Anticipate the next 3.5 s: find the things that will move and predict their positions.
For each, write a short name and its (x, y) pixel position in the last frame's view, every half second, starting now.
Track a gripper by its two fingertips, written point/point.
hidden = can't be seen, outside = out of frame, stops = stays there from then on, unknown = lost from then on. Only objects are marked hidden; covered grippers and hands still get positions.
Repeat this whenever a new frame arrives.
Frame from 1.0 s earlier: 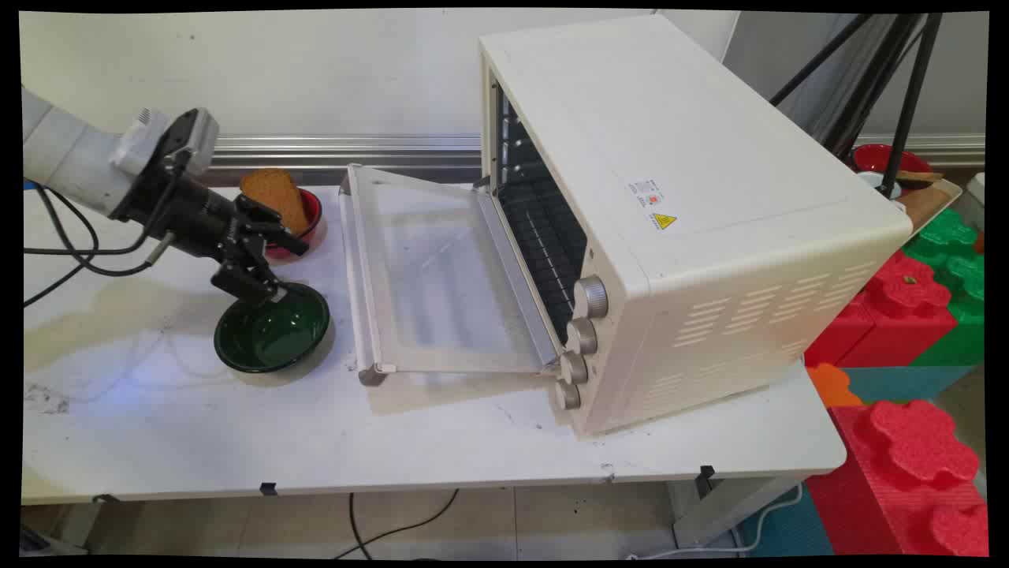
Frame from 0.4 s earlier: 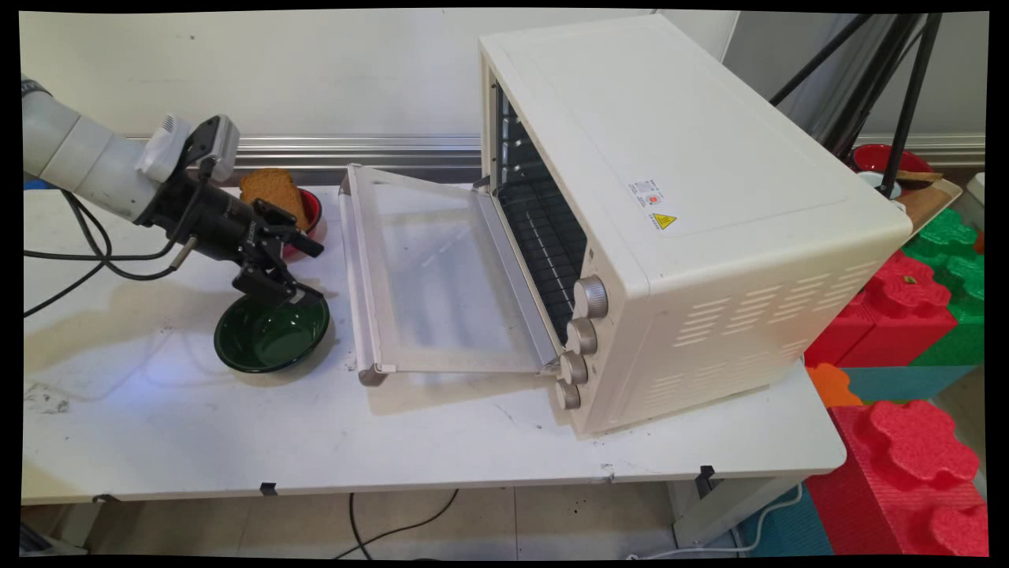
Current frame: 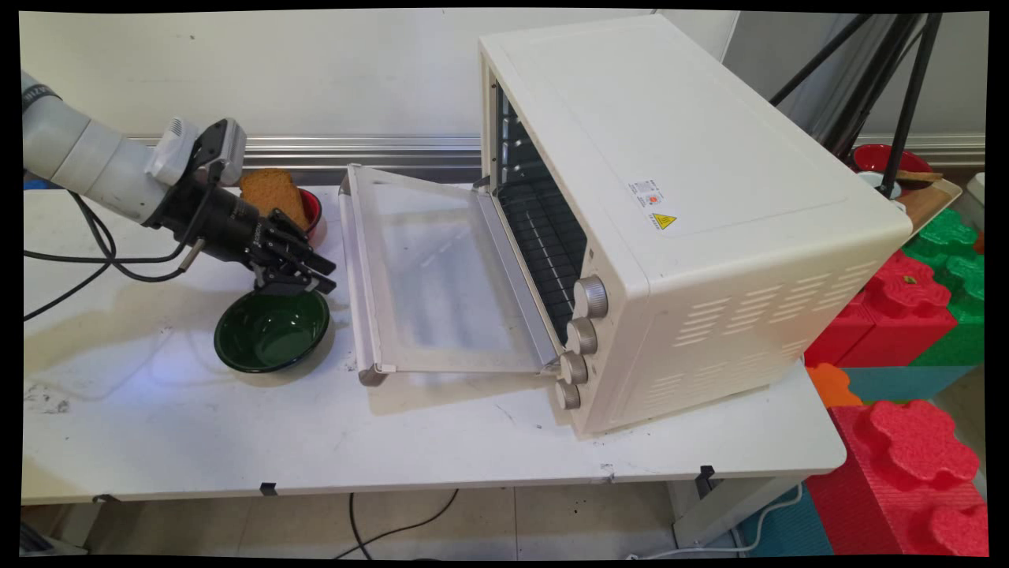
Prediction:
glass oven door: (440, 273) (440, 273) (440, 273) (443, 270) (446, 262) (463, 246) (483, 229) (498, 216)
black robot gripper: (333, 267)/(330, 289) (338, 278)/(333, 286) (347, 284)/(344, 292) (360, 284)/(357, 292) (376, 266)/(373, 274) (393, 236)/(390, 244) (410, 204)/(406, 213) (424, 178)/(419, 188)

